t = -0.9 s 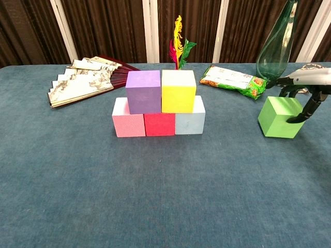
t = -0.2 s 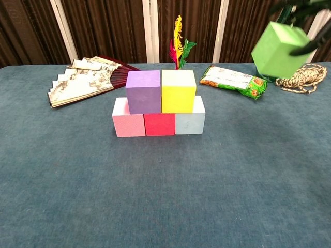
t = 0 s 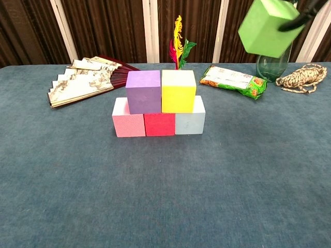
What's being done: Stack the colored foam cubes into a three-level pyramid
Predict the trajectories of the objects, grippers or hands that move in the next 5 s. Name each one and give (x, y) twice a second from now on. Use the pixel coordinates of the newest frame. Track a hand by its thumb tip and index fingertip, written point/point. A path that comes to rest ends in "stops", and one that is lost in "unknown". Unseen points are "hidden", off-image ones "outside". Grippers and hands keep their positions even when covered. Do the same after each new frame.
green foam cube: (270, 27) (217, 13) (174, 48) (173, 52) (169, 56) (165, 59) (164, 59) (165, 60) stops
right five-fingered robot hand: (280, 29)/(258, 0) (223, 10)/(203, 0) (176, 50)/(152, 13) (173, 54)/(155, 20) (169, 57)/(155, 25) (165, 59)/(155, 29) (164, 60)/(154, 29) (165, 62)/(154, 31) (165, 64)/(154, 33) (165, 65)/(153, 34) (164, 65)/(151, 35)

